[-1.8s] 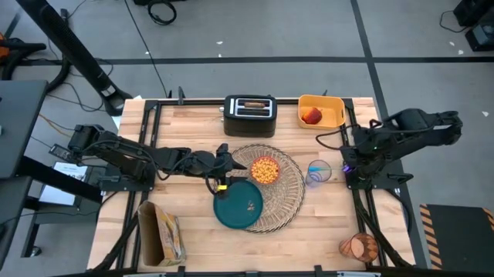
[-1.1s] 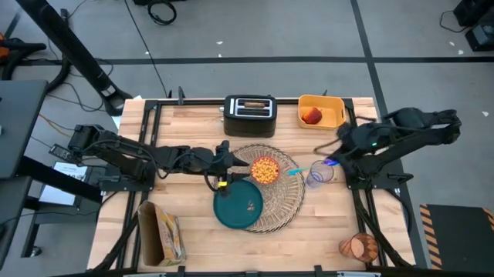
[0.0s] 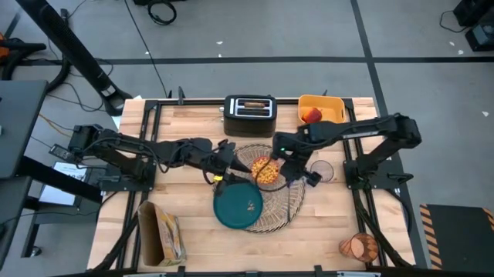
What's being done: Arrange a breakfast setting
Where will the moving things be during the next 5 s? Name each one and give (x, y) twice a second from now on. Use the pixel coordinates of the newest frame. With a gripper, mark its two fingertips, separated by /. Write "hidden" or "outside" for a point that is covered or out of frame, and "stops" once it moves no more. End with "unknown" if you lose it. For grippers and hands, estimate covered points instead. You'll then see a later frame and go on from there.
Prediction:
robot's left gripper: (251, 172)/(249, 181) (249, 177)/(247, 186) (250, 176)/(248, 185) (250, 176)/(248, 185) (251, 178)/(249, 187) (265, 179)/(264, 188) (281, 169)/(282, 177) (281, 168)/(282, 172) (281, 168)/(281, 172) (281, 166)/(282, 169) (281, 164)/(281, 165)
robot's right gripper: (287, 184)/(287, 184) (284, 186)/(284, 185) (283, 186)/(283, 186) (289, 193)/(289, 193) (293, 194)/(293, 194) (284, 178)/(284, 178) (281, 173)/(281, 173) (281, 170)/(281, 170) (282, 170)/(282, 170) (278, 169)/(278, 169) (280, 170)/(279, 164)

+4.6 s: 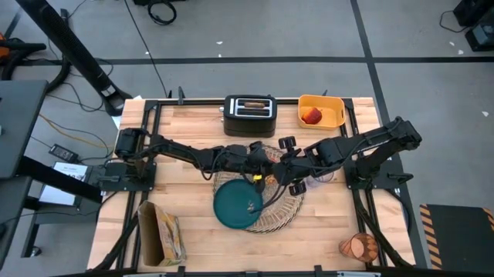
iridescent spoon: hidden hidden (268, 156) (264, 159) (261, 167) (259, 179) (259, 182) (260, 183) (270, 183) (284, 189) (299, 197)
robot's left gripper: (281, 166)/(282, 168) (280, 158)/(280, 159) (276, 138)/(276, 139) (270, 136)/(271, 138) (259, 151)/(260, 152) (260, 174)/(260, 175) (261, 171)/(261, 173) (266, 169)/(268, 179) (242, 185)/(246, 203) (234, 186)/(234, 196) (235, 178)/(235, 187)
robot's right gripper: (278, 169)/(278, 168) (282, 165)/(282, 158) (283, 161)/(286, 154) (266, 151)/(274, 142) (261, 170)/(266, 158) (265, 198)/(266, 188) (260, 190)/(260, 189) (261, 191)/(261, 191) (271, 190)/(271, 190) (293, 207)/(293, 207) (309, 226)/(309, 226)

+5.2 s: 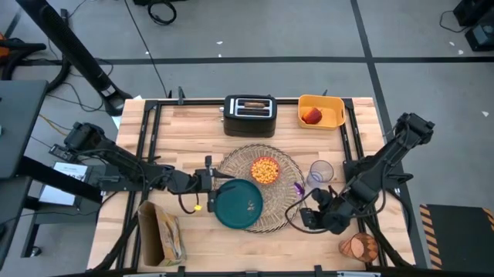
iridescent spoon: (305, 200) (300, 197) (298, 192) (294, 184) (291, 188) (287, 189) stops
robot's right gripper: (310, 228)/(310, 228) (301, 220)/(301, 220) (295, 211)/(295, 211) (290, 202)/(290, 202) (286, 209)/(286, 209) (284, 204)/(285, 205) (284, 204)/(286, 205) (285, 208)/(287, 208) (279, 207)/(283, 207) (279, 198)/(283, 198) (279, 194)/(284, 193)

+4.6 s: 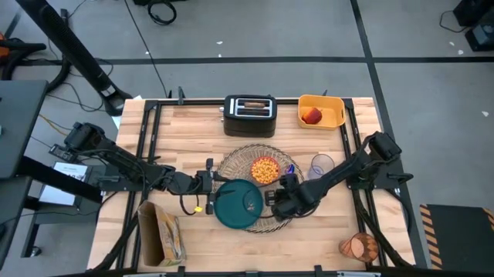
robot's right gripper: (278, 195)/(282, 194) (280, 195)/(285, 195) (285, 198)/(289, 198) (289, 202)/(293, 201) (290, 205)/(294, 203) (290, 167)/(295, 164) (305, 120)/(317, 120) (308, 110)/(320, 114) (309, 111)/(321, 116) (310, 112)/(322, 117) (312, 110)/(325, 113)

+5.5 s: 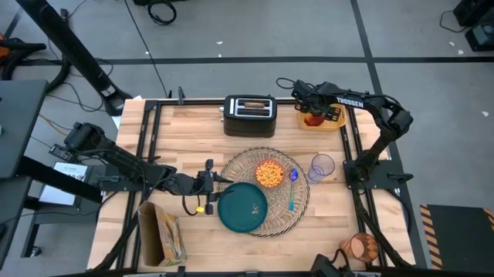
red apple: (314, 118) (313, 117) (313, 117) (315, 118) (317, 107) (287, 112) (251, 139) (236, 158) stops
robot's left gripper: (233, 182)/(233, 191) (233, 182)/(233, 191) (233, 182)/(233, 191) (233, 182)/(233, 191) (234, 180)/(234, 188) (235, 177)/(236, 185) (225, 176)/(226, 184) (210, 173)/(211, 181) (214, 160)/(216, 168) (221, 156)/(223, 163) (230, 152)/(232, 159)
robot's right gripper: (309, 111)/(324, 116) (308, 114)/(324, 121) (309, 114)/(324, 120) (310, 114)/(325, 118) (314, 99)/(330, 102) (284, 106)/(300, 101) (238, 144)/(250, 129) (224, 165)/(233, 149) stops

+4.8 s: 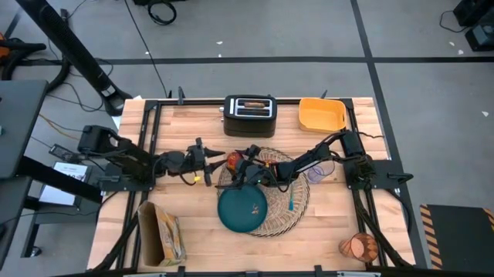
robot's left gripper: (225, 154)/(227, 161) (234, 152)/(236, 158) (235, 156)/(235, 157) (238, 157)/(238, 158) (238, 159)/(238, 160) (242, 156)/(243, 157) (242, 156)/(243, 159) (242, 153)/(244, 159) (243, 151)/(245, 157) (243, 153)/(244, 157) (246, 154)/(246, 154)
robot's right gripper: (227, 166)/(235, 151) (226, 166)/(235, 150) (226, 165)/(235, 150) (229, 165)/(238, 148) (236, 171)/(245, 152) stops

